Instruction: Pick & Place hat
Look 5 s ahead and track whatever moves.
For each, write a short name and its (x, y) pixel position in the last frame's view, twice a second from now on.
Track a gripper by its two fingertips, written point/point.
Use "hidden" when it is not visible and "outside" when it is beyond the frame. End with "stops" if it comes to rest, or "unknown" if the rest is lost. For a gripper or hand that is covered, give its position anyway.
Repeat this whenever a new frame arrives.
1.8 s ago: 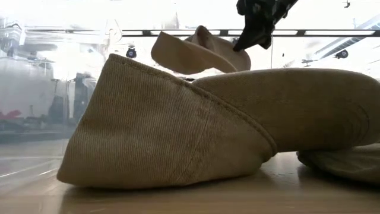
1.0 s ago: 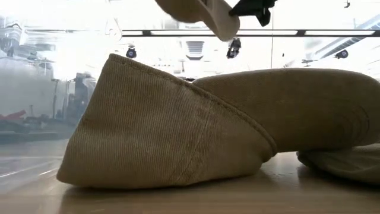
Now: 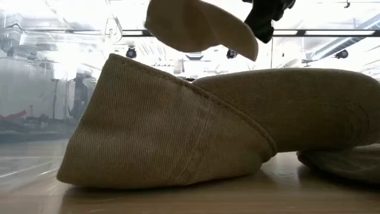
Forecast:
beige baseball cap: (199, 25) (196, 2) hidden (108, 1) (92, 3) (37, 95) (28, 134) stops
robot's right gripper: (240, 32)/(240, 32) (225, 3)/(225, 3) outside outside outside outside outside outside (300, 57)/(278, 69) (272, 84)/(258, 90) (266, 107)/(256, 112)

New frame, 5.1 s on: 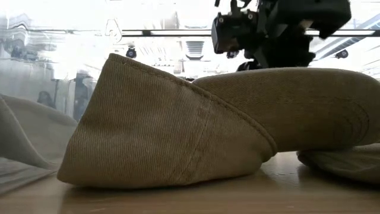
khaki baseball cap: (208, 122) (230, 135) (242, 118) (247, 83) (216, 37) hidden hidden hidden hidden (90, 2) (68, 43)
robot's right gripper: (268, 113)/(258, 118) (262, 113)/(262, 113) (263, 81)/(262, 82) (273, 44)/(273, 45) (250, 7)/(250, 7) outside outside outside outside outside outside

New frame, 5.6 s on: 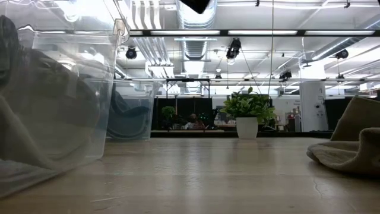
khaki baseball cap: (355, 141) (355, 141) (355, 141) (355, 141) (355, 141) (356, 142) (358, 143) (359, 144) (344, 123) (319, 49) hidden
robot's right gripper: outside (299, 9)/(283, 27) (367, 30)/(351, 41) outside outside outside outside outside outside (365, 30)/(365, 30) outside

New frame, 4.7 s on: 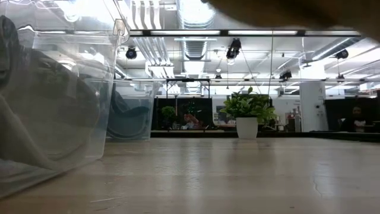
khaki baseball cap: (42, 92) (42, 92) (42, 92) (42, 92) (42, 95) (44, 102) stops
khaki baseball cap: (309, 7) hidden hidden hidden (73, 21) (62, 53) stops

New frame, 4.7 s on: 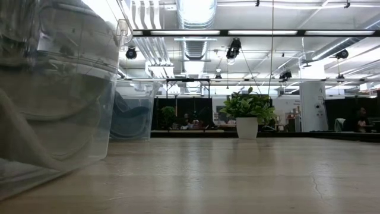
robot's left gripper: outside outside outside outside outside outside (43, 13)/(43, 13) stops
robot's right gripper: outside outside outside outside outside (370, 11)/(370, 11) stops

